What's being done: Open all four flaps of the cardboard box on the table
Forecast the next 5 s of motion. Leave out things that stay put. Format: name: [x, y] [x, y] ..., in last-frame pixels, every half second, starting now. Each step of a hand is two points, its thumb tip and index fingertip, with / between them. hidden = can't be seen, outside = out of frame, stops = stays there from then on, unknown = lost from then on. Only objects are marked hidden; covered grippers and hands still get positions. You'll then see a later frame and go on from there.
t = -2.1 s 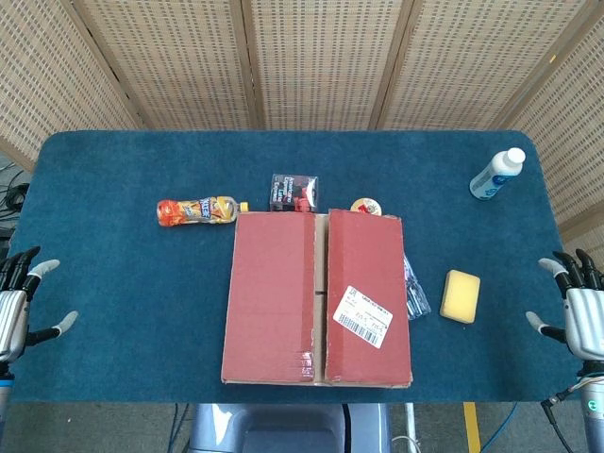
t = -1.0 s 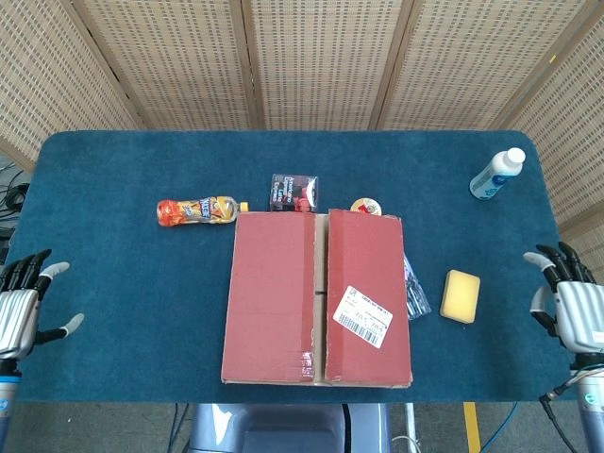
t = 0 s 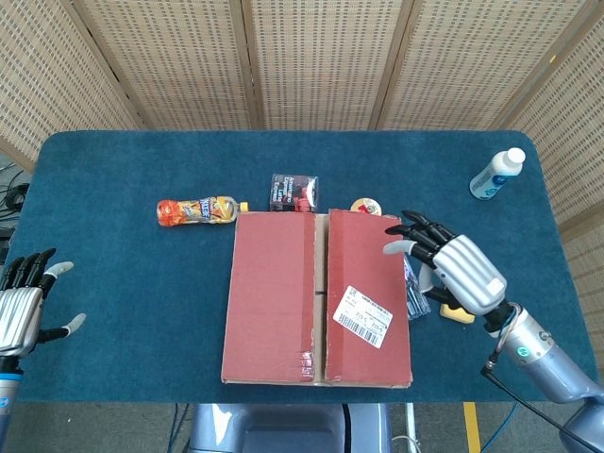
red cardboard box: [317, 299] [317, 299] [317, 299] [317, 299] [318, 299] [318, 299] [319, 298] [318, 297] [320, 296] [327, 296] [346, 296]
left robot hand: [85, 315]/[72, 264] [88, 314]/[77, 264] [86, 314]/[75, 264] [85, 316]/[73, 266] [86, 317]/[76, 267] [88, 314]/[78, 264] [89, 310]/[78, 260] [89, 306]/[79, 255] [92, 304]/[82, 253] [95, 303]/[85, 251] [98, 305]/[89, 253]
right robot hand: [423, 288]/[384, 250] [368, 297]/[326, 274] [352, 301]/[314, 286] [352, 300]/[320, 287] [355, 300]/[325, 286] [360, 299]/[330, 285] [366, 296]/[336, 282] [383, 290]/[353, 274] [405, 279]/[377, 260] [433, 265]/[407, 242] [475, 253]/[450, 229]

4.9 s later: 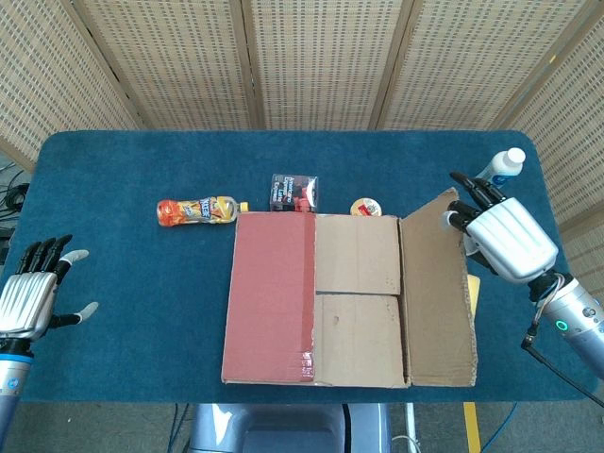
red cardboard box: [349, 295] [335, 300] [335, 300] [334, 300] [334, 300] [334, 300] [334, 300] [334, 300] [334, 299] stops
left robot hand: [97, 304]/[88, 253] [103, 308]/[96, 256] [133, 304]/[137, 248] [204, 316]/[222, 256] [279, 329]/[300, 277] [332, 331]/[345, 302] [335, 333]/[334, 310] [332, 330]/[318, 309] [328, 321]/[312, 297] [313, 309]/[297, 282] [277, 300]/[258, 272]
right robot hand: [469, 251]/[444, 226] [496, 260]/[474, 237] [512, 265]/[485, 207] [524, 281]/[508, 216] [530, 290]/[518, 226] [535, 296]/[527, 231] [539, 297]/[531, 233] [541, 298]/[534, 234] [542, 297]/[534, 232] [540, 297]/[532, 231] [534, 295]/[526, 229]

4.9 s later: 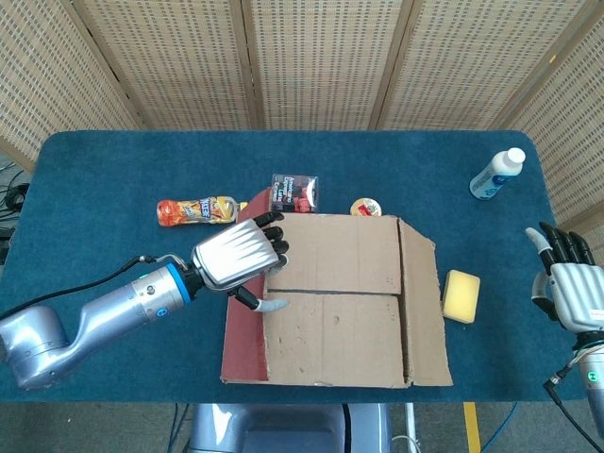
red cardboard box: [334, 296] [317, 295] [312, 298] stops
left robot hand: [287, 303]/[269, 274] [237, 288]/[215, 264] [196, 289]/[170, 266] [194, 293]/[190, 248] [222, 296]/[244, 229] [252, 298]/[278, 235] [264, 294]/[288, 236] [267, 293]/[289, 238] [267, 293]/[289, 237] [268, 287]/[290, 228] [262, 269]/[285, 199]

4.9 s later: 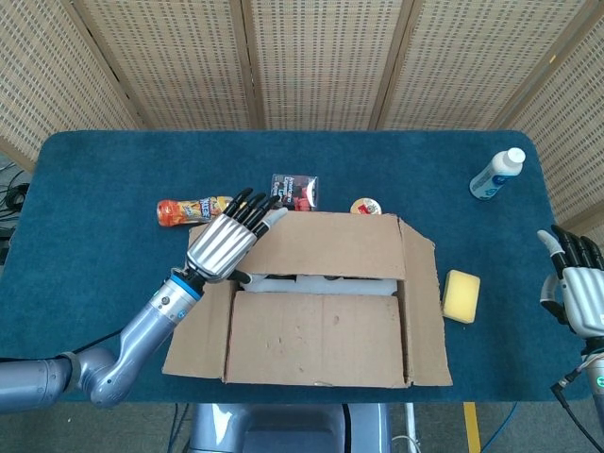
red cardboard box: [310, 300] [310, 300] [310, 290] stops
left robot hand: [262, 277]/[286, 210] [260, 233]/[279, 157] [257, 203]/[268, 134] [257, 187]/[261, 123] [268, 223]/[270, 167] [279, 261]/[278, 229] [270, 297]/[270, 265] [259, 319]/[259, 284] [258, 328]/[259, 291] [259, 328]/[263, 292] [256, 330]/[274, 304]

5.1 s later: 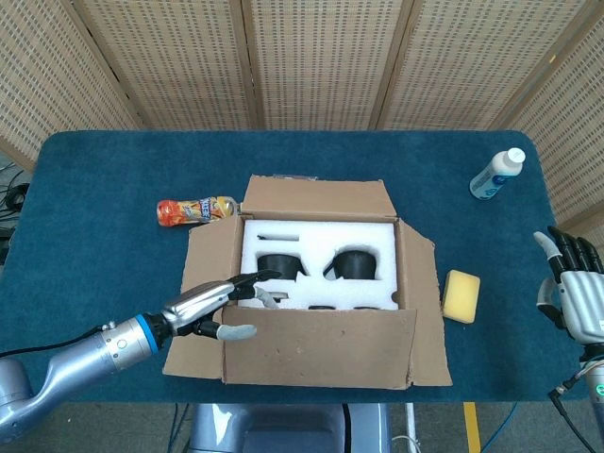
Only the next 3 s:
red cardboard box: [310, 286] [310, 287] [311, 305] [311, 315] stops
left robot hand: [256, 330]/[277, 307] [217, 372]/[271, 384] [181, 411]/[238, 440] [181, 406]/[234, 431] [185, 365]/[230, 359] [172, 317]/[190, 286] [133, 296]/[129, 254]

